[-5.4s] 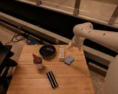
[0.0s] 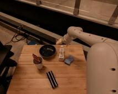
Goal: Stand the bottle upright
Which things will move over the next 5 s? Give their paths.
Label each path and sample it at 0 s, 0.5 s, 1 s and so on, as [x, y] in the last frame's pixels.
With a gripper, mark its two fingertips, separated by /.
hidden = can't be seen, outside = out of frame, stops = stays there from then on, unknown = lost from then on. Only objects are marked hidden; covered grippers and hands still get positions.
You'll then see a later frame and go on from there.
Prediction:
robot's right gripper: [57, 45]/[66, 46] [57, 44]/[67, 46] [57, 44]/[67, 45] [58, 43]/[67, 45] [61, 43]/[69, 45] [61, 45]/[69, 47] [59, 46]/[68, 49] [58, 48]/[66, 49] [58, 48]/[66, 49] [60, 49]/[64, 50] [62, 48]/[62, 48]

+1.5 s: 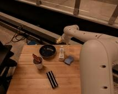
white-labeled plastic bottle: [62, 54] [62, 54] [62, 54] [62, 54] [62, 54] [62, 54] [62, 54] [62, 54] [62, 52] [62, 51] [63, 50]
robot's right gripper: [58, 43]/[67, 45] [61, 43]/[69, 45] [61, 45]/[69, 47] [59, 46]/[68, 49] [58, 48]/[66, 49] [58, 48]/[66, 49] [60, 49]/[64, 50] [62, 48]/[62, 48] [62, 44]/[62, 44] [61, 43]/[62, 43] [61, 43]/[62, 43]

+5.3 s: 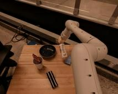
white-labeled plastic bottle: [63, 50] [63, 49] [63, 48] [63, 47] [62, 46] stops
robot's right gripper: [61, 43]/[61, 43] [59, 42]/[60, 41] [59, 40]/[60, 39] [61, 39]/[62, 39] [61, 38]/[61, 38] [61, 37]/[61, 37] stops

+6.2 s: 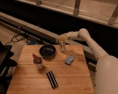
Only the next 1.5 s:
robot's right gripper: [60, 37]/[61, 37] [59, 39]/[61, 37] [59, 42]/[63, 36] [59, 42]/[63, 36]

